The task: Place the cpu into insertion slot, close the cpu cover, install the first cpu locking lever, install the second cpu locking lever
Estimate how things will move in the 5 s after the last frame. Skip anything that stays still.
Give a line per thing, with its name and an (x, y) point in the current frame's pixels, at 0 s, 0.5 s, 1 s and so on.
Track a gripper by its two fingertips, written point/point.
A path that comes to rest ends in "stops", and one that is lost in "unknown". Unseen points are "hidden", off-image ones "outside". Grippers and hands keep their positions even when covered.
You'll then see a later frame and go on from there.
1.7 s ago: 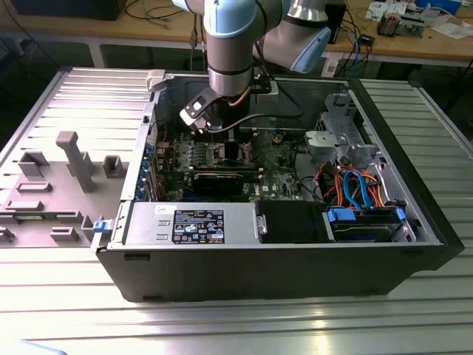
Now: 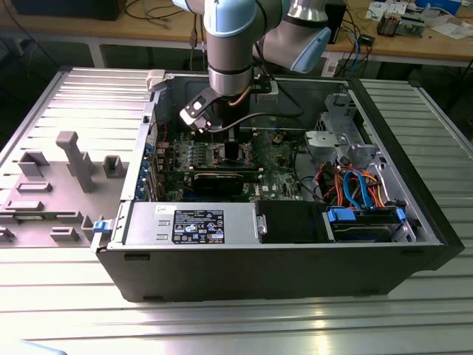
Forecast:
gripper: (231, 163)/(231, 145) (232, 161)/(231, 144) (232, 157)/(231, 139) (232, 151)/(231, 141) (232, 146)/(232, 146) (232, 146)/(232, 146) (232, 146)/(232, 146) (231, 146)/(231, 146) (232, 145)/(232, 144) (232, 142)/(232, 141) (232, 139)/(232, 139)

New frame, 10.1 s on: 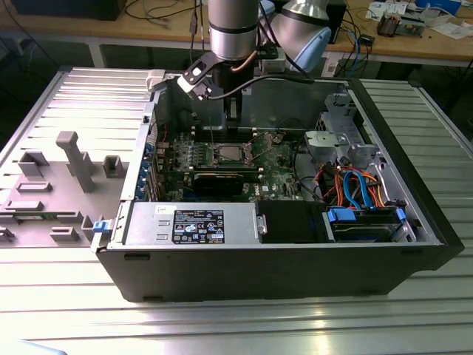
gripper: (232, 133)/(232, 133) (232, 133)/(232, 133) (232, 133)/(232, 133) (232, 132)/(232, 132) (232, 130)/(232, 130) (233, 128)/(233, 128) (233, 125)/(233, 125) (233, 123)/(233, 123) stops

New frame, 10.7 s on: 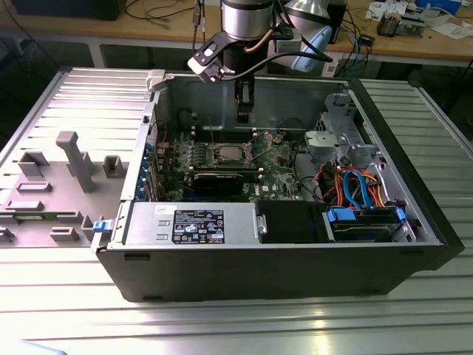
gripper: (242, 121)/(242, 121) (242, 121)/(242, 121) (243, 121)/(243, 121) (244, 121)/(244, 121) (245, 122)/(245, 121) (245, 122)/(245, 121) (245, 122)/(245, 121) (247, 122)/(247, 121) (247, 122)/(247, 121) (249, 122)/(249, 121) (252, 122)/(252, 122)

